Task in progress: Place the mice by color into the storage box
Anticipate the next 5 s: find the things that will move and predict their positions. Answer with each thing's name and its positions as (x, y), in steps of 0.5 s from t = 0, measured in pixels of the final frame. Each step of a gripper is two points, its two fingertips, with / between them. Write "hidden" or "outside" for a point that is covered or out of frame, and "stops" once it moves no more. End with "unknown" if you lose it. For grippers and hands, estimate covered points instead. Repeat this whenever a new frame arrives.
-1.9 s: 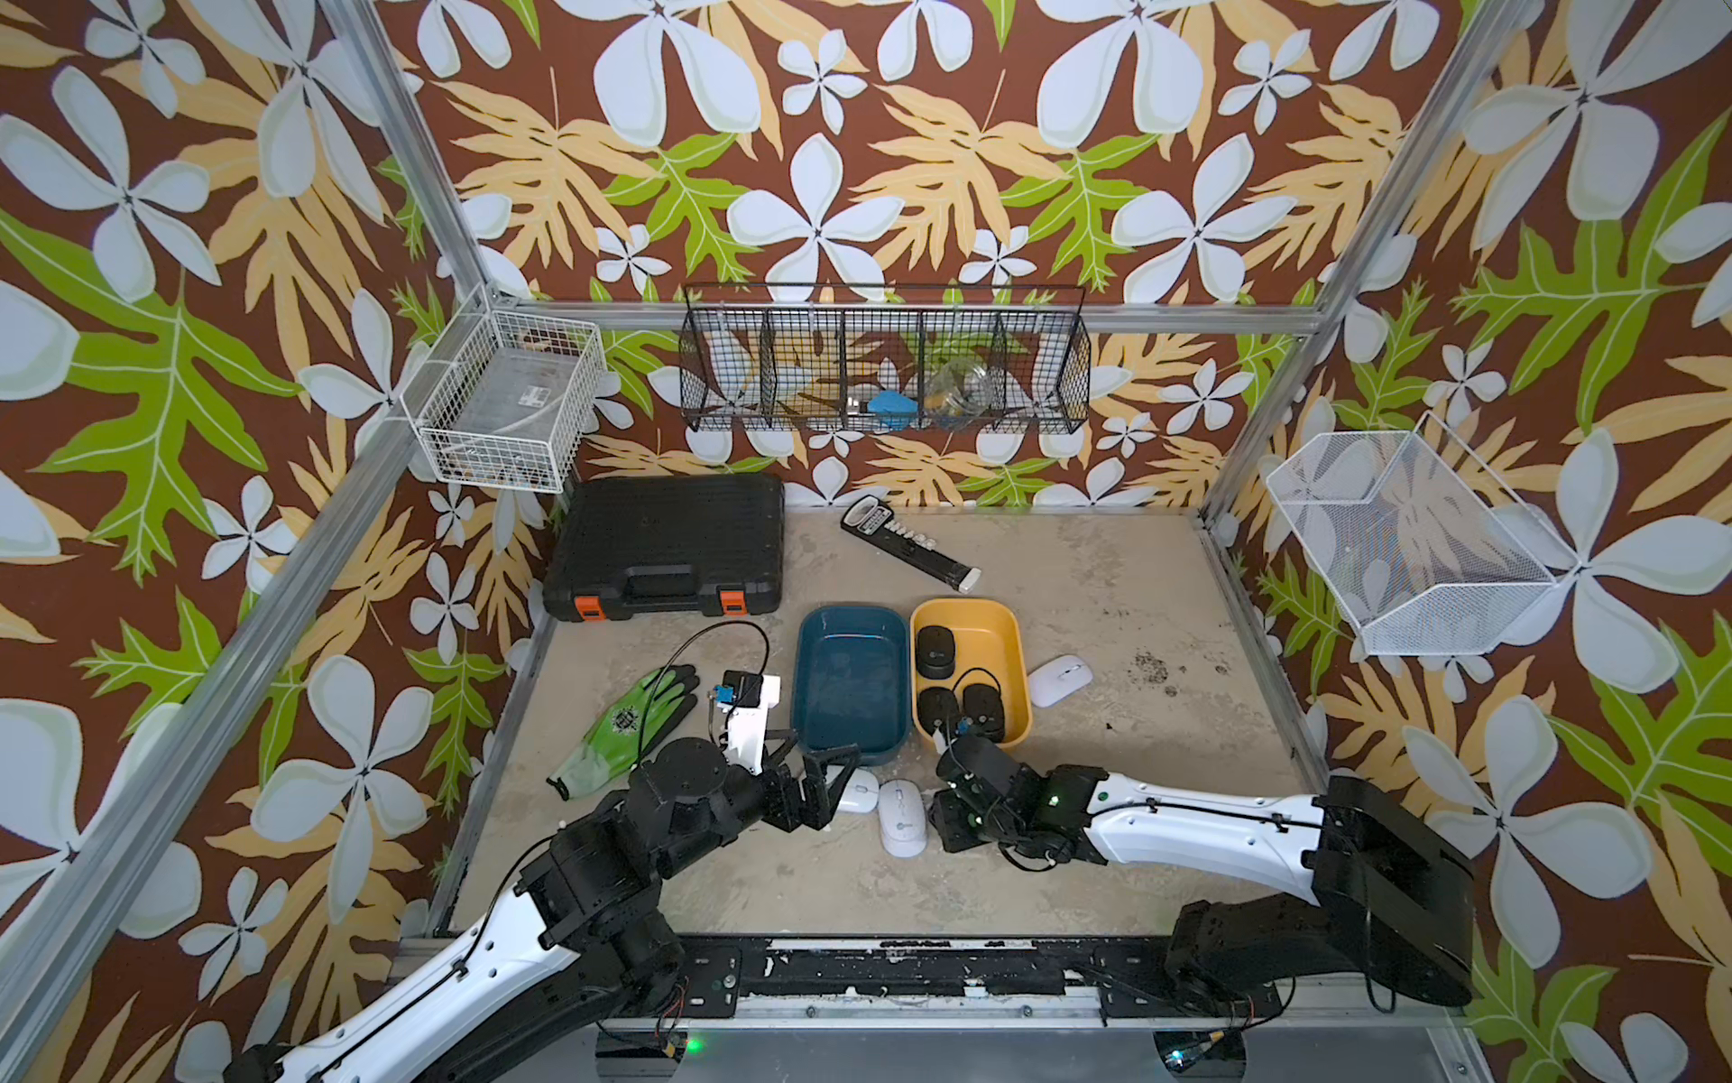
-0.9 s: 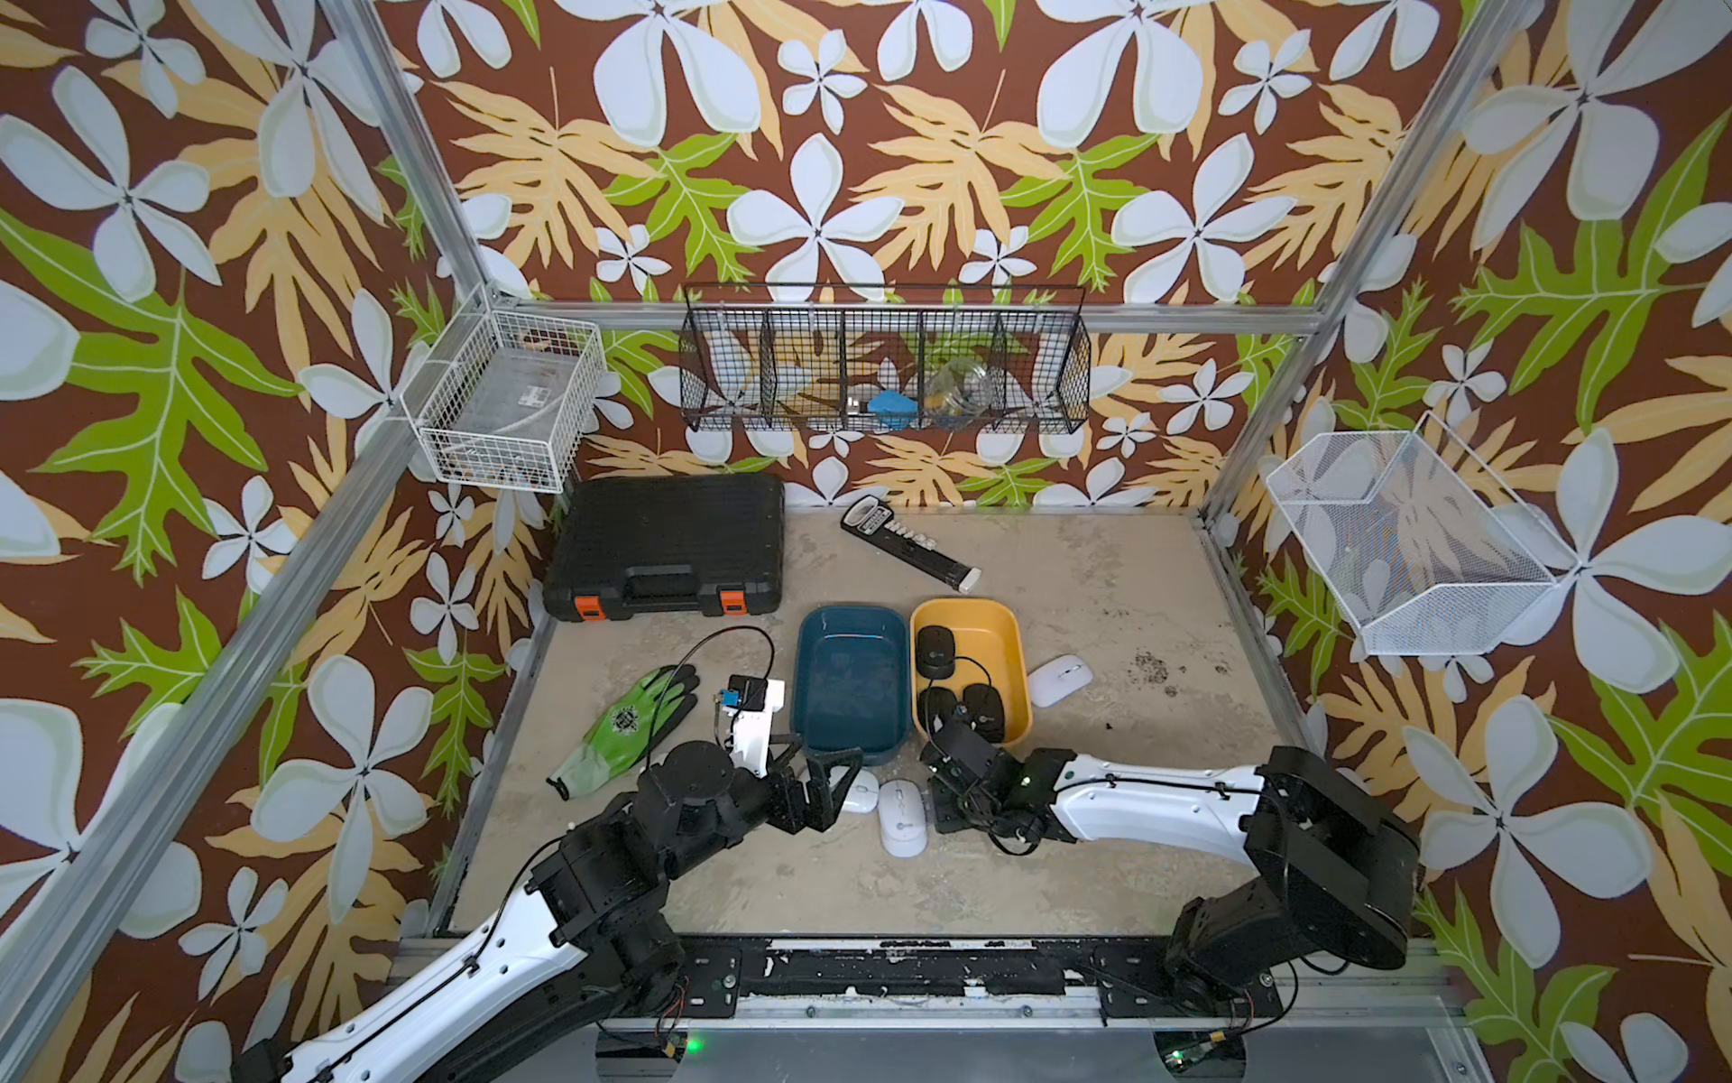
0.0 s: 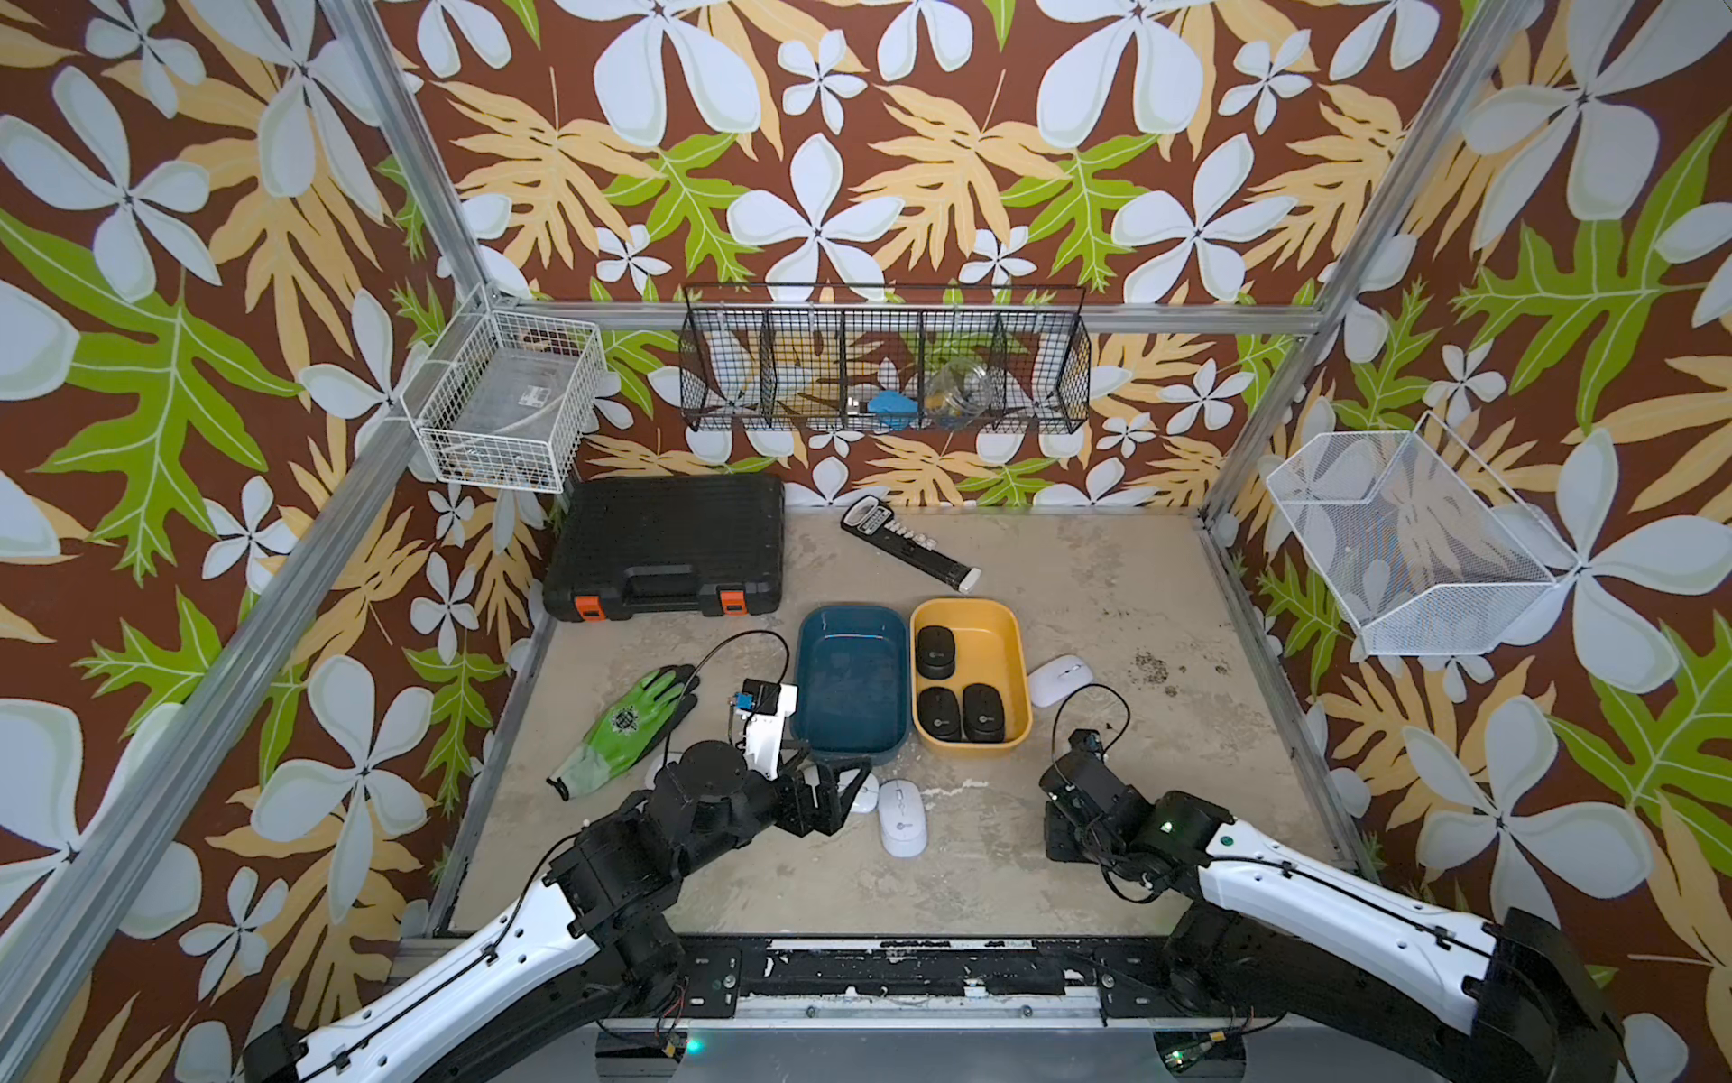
black mouse: (1064, 831) (1084, 823) (1096, 818) (1096, 818) (1099, 820) (1116, 796) (1119, 792) (1120, 780) (1113, 759) (1107, 747) (1101, 743)
robot's right gripper: (1050, 824)/(1070, 826) (1101, 813)/(1104, 814) (1113, 812)/(1116, 814) (1113, 833)/(1116, 834) (1111, 848)/(1114, 849) (1130, 805)/(1133, 806) (1123, 817)/(1126, 818) (1135, 826)/(1138, 827) (1144, 765)/(1147, 766) (1123, 703)/(1172, 729) (1079, 745)/(1139, 760)

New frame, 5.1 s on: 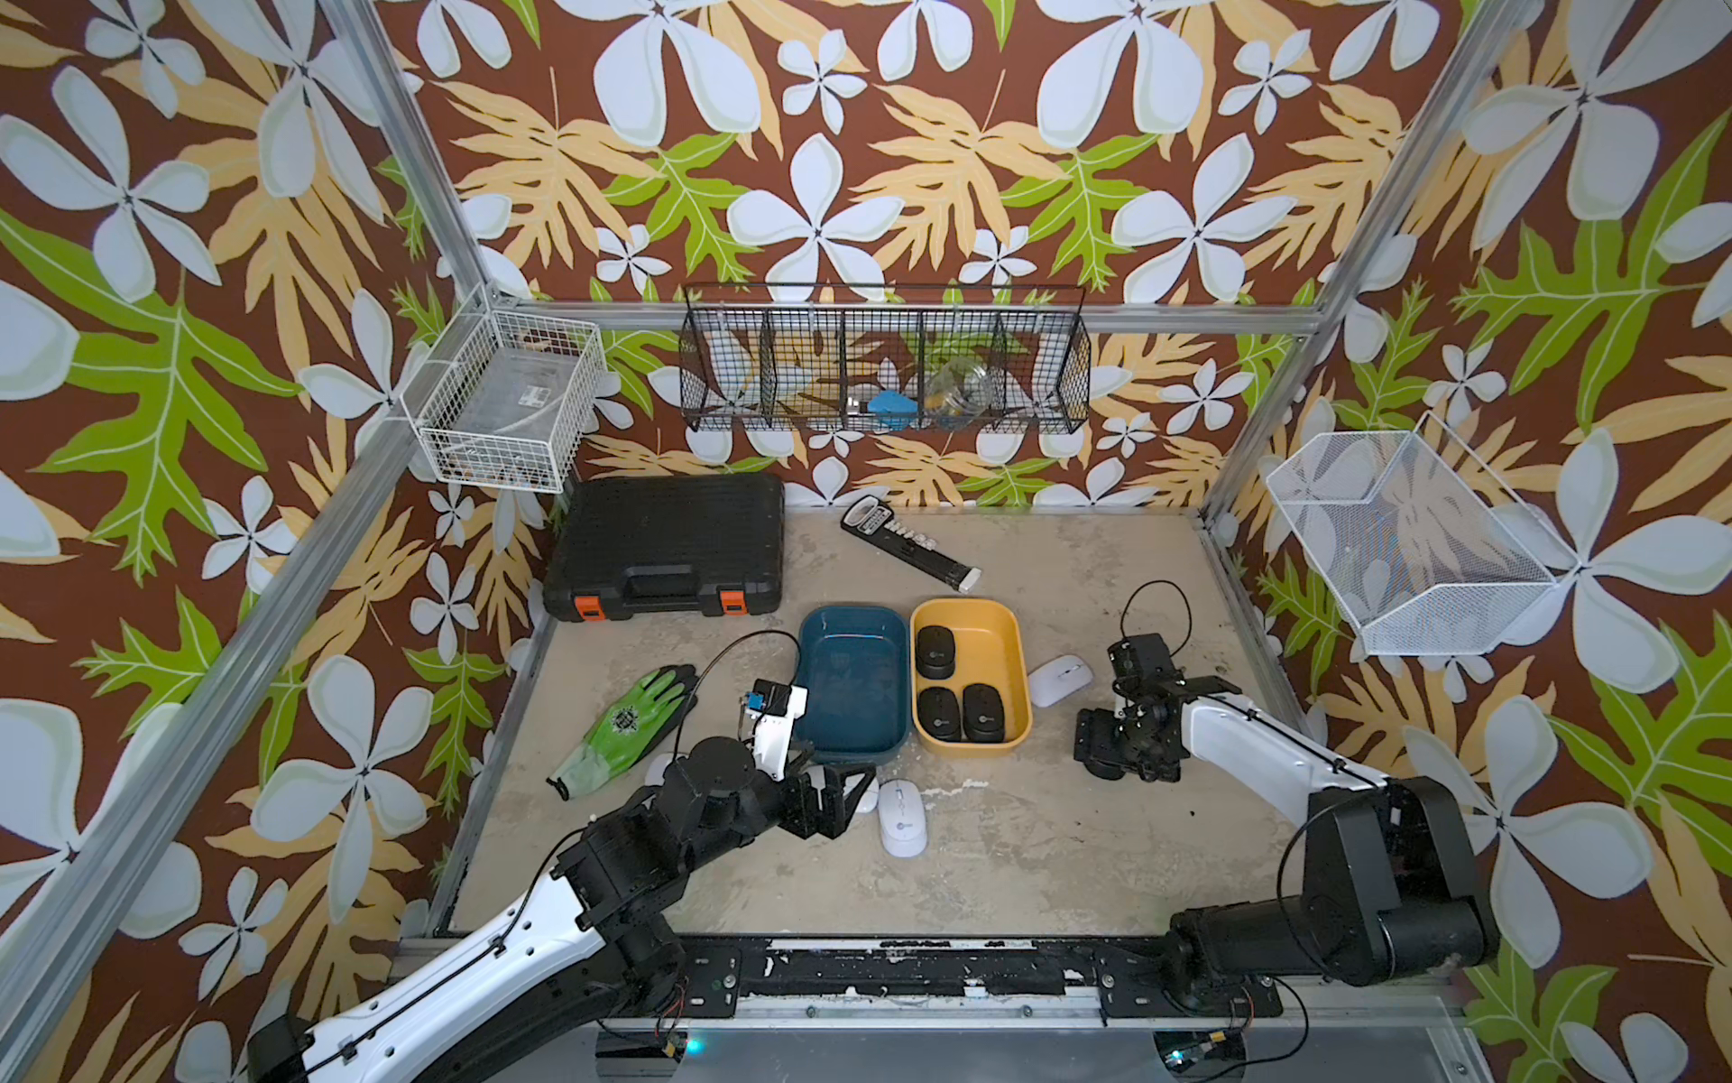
black mouse: (1099, 742) (1099, 734) (1013, 673) (980, 651) stops
robot's left gripper: (814, 748)/(873, 769) (808, 748)/(868, 768) (809, 748)/(869, 767) (808, 735)/(869, 753) (794, 745)/(856, 761) (797, 750)/(858, 764) (819, 799)/(878, 806) (846, 863)/(914, 870) (877, 833)/(948, 839) (882, 821)/(951, 830) (890, 814)/(932, 822)
robot's right gripper: (1080, 751)/(1140, 765) (1083, 742)/(1125, 752) (1024, 669)/(1067, 672) (946, 661)/(986, 659) (960, 666)/(998, 666) (955, 641)/(1004, 644) (965, 668)/(1029, 669) (1004, 734)/(1063, 728) (1019, 755)/(1077, 746) (1021, 767)/(1079, 756) (1020, 776)/(1075, 763)

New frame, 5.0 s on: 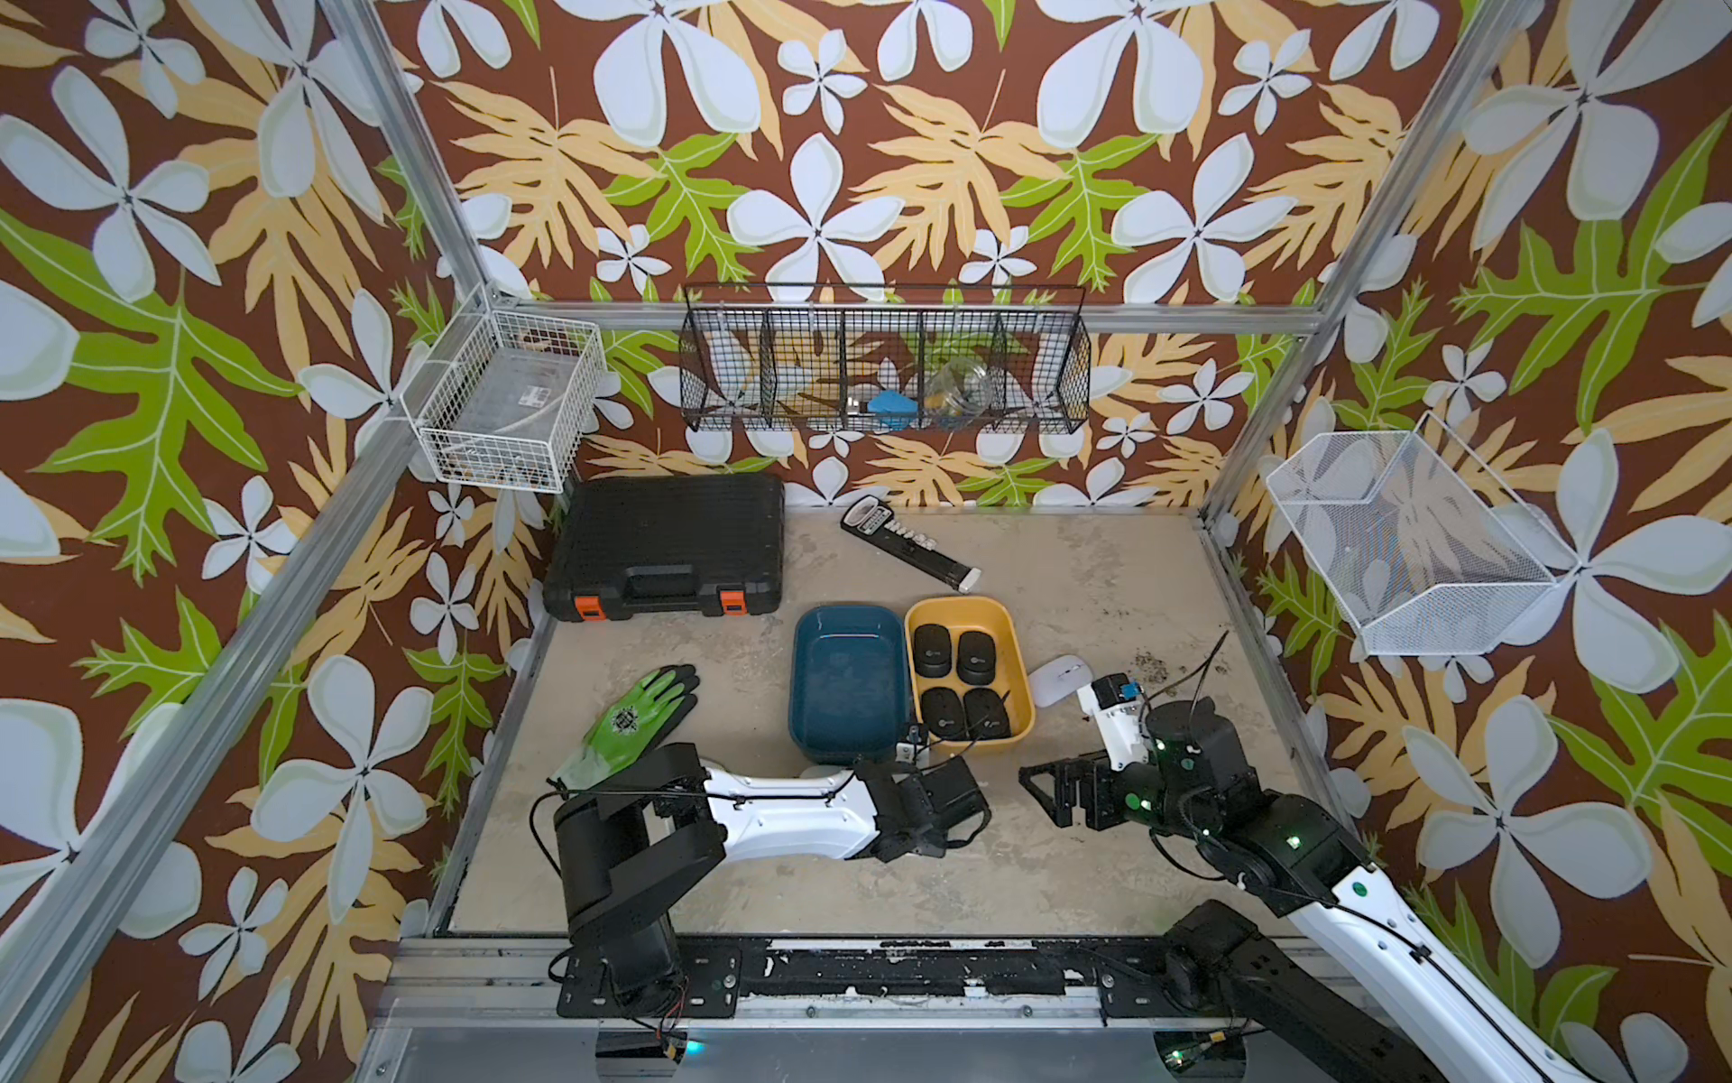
robot's left gripper: (891, 814)/(933, 822) (892, 815)/(938, 824) (851, 688)/(896, 691) (851, 695)/(891, 702) (849, 713)/(890, 721) (843, 690)/(901, 699) (743, 697)/(812, 685) (719, 753)/(745, 738) (706, 792)/(708, 790) (694, 794)/(696, 792) (711, 771)/(714, 768)

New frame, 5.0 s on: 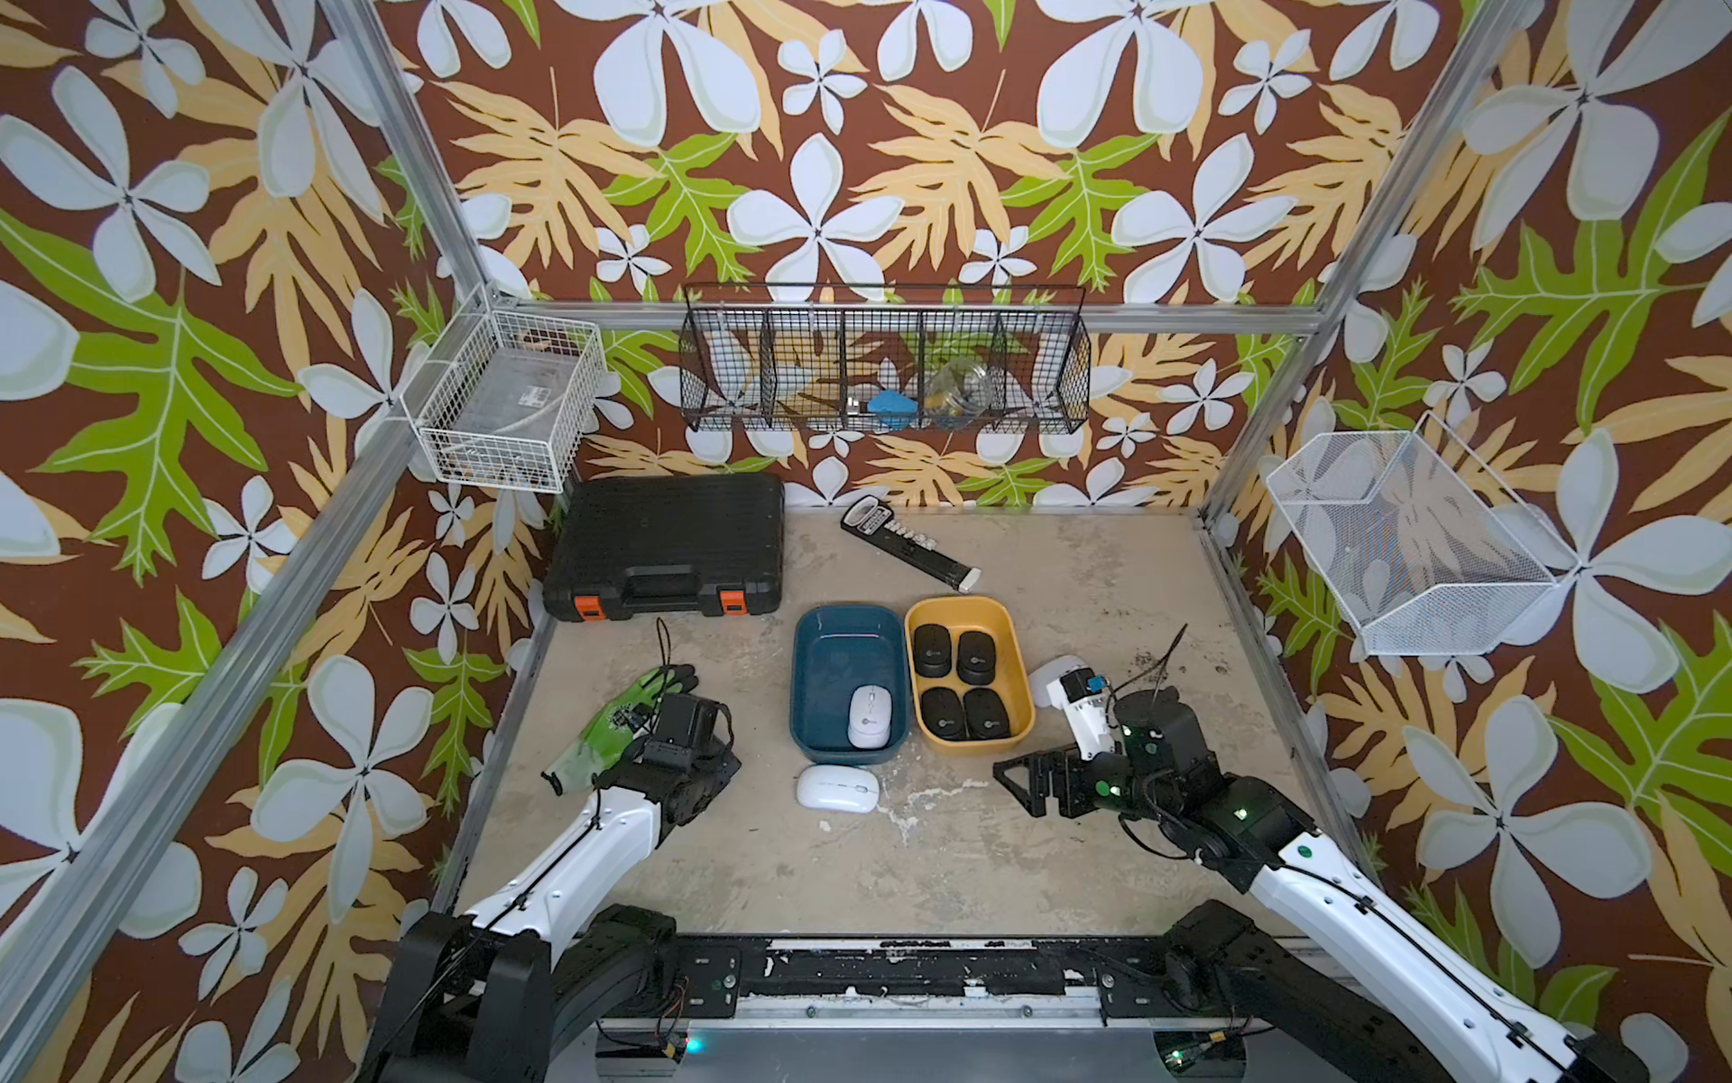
flat white mouse: hidden hidden hidden hidden (666, 758) (666, 758) (666, 758) (671, 764) (683, 775) (689, 786) (690, 789)
robot's left gripper: (711, 771)/(714, 768) (694, 742)/(720, 721) (715, 774)/(718, 772) (704, 739)/(707, 737) (658, 686)/(714, 669) (633, 705)/(704, 703) (636, 720)/(698, 724) (648, 737)/(706, 741) (676, 755)/(728, 752) (687, 733)/(754, 723) (723, 794)/(734, 792)
robot's right gripper: (994, 771)/(1045, 757) (994, 772)/(1044, 758) (992, 770)/(1043, 756) (984, 768)/(1033, 754) (981, 769)/(1030, 755) (955, 754)/(999, 735) (940, 748)/(979, 727) (940, 746)/(979, 725) (940, 742)/(979, 723) stops

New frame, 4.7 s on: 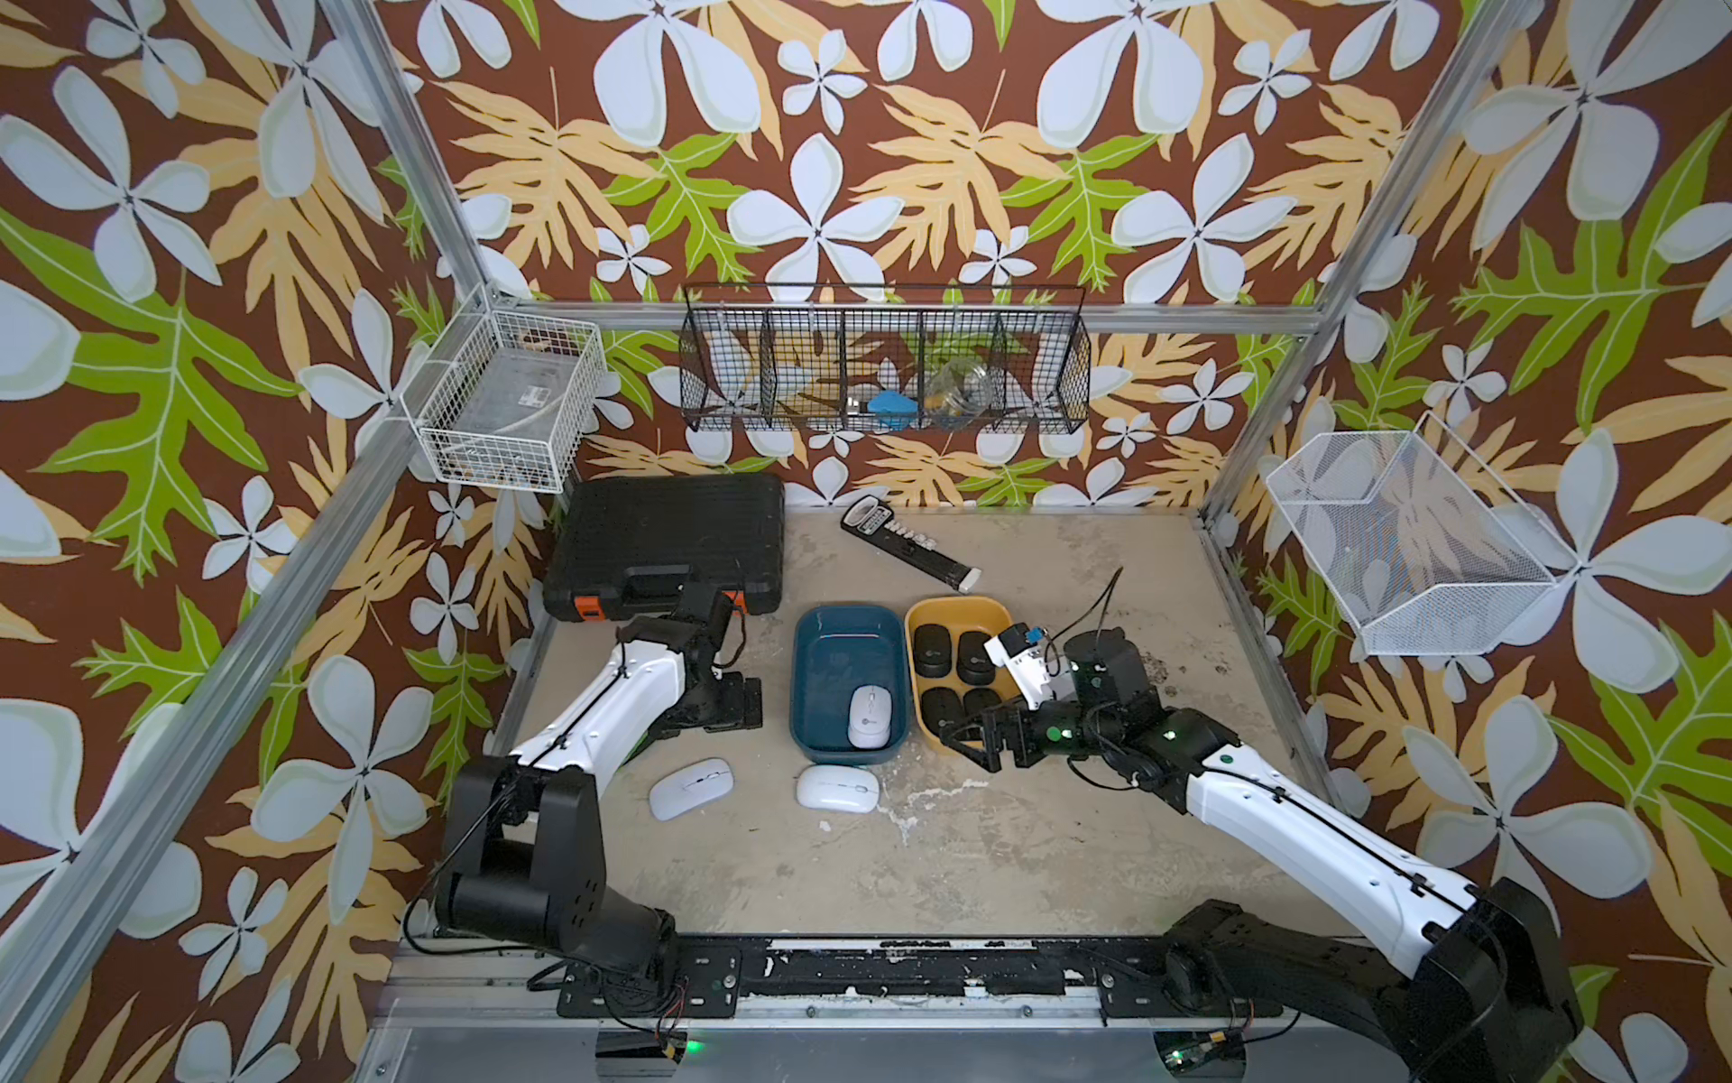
flat white mouse: (690, 788) (690, 790) (682, 787) (670, 780) (667, 778) (669, 780) (683, 780) (699, 757) (743, 704) (812, 676) (821, 694)
robot's left gripper: (684, 730)/(754, 723) (724, 805)/(733, 802) (721, 798)/(728, 795) (703, 762)/(709, 760) (641, 764)/(711, 746) (641, 779)/(711, 770) (659, 779)/(714, 771) (686, 775)/(725, 768) (713, 681)/(754, 671) (815, 663)/(854, 658) (803, 695)/(841, 688)

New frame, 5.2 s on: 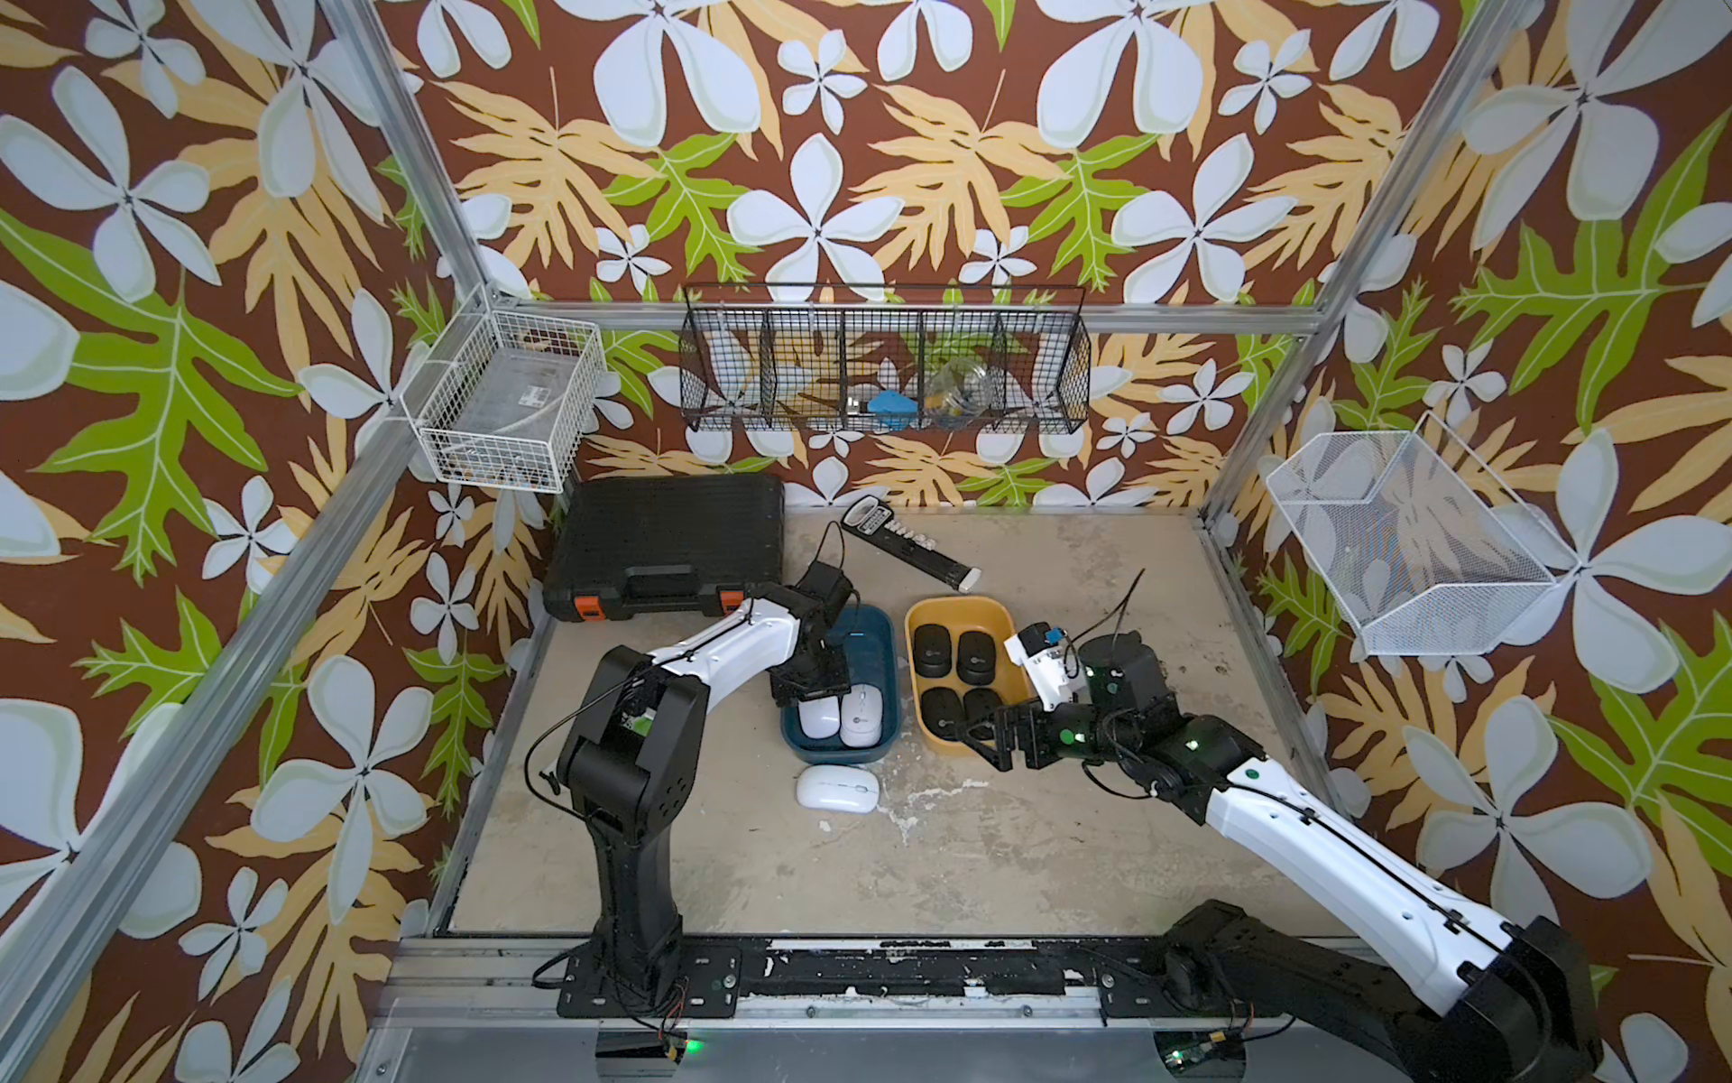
white mouse: hidden hidden hidden (1058, 680) (1056, 680) (1051, 677) (1052, 679) (1059, 684) (1063, 681) (1042, 658) (923, 628)
robot's left gripper: (801, 700)/(839, 692) (796, 693)/(853, 681) (816, 622)/(881, 611) (848, 643)/(918, 678) (842, 652)/(910, 700) (839, 657)/(906, 705) (836, 660)/(902, 708) (831, 666)/(897, 714) (826, 666)/(893, 713) (812, 660)/(883, 703) (738, 632)/(814, 644)
robot's right gripper: (957, 732)/(1002, 716) (959, 733)/(1004, 718) (1020, 695)/(1070, 712) (1029, 669)/(1082, 696) (1029, 667)/(1084, 692) (1024, 664)/(1080, 686) (1031, 669)/(1081, 684) (1042, 680)/(1088, 691) (1045, 678)/(1081, 686) (1040, 642)/(1079, 649) (867, 623)/(905, 620)

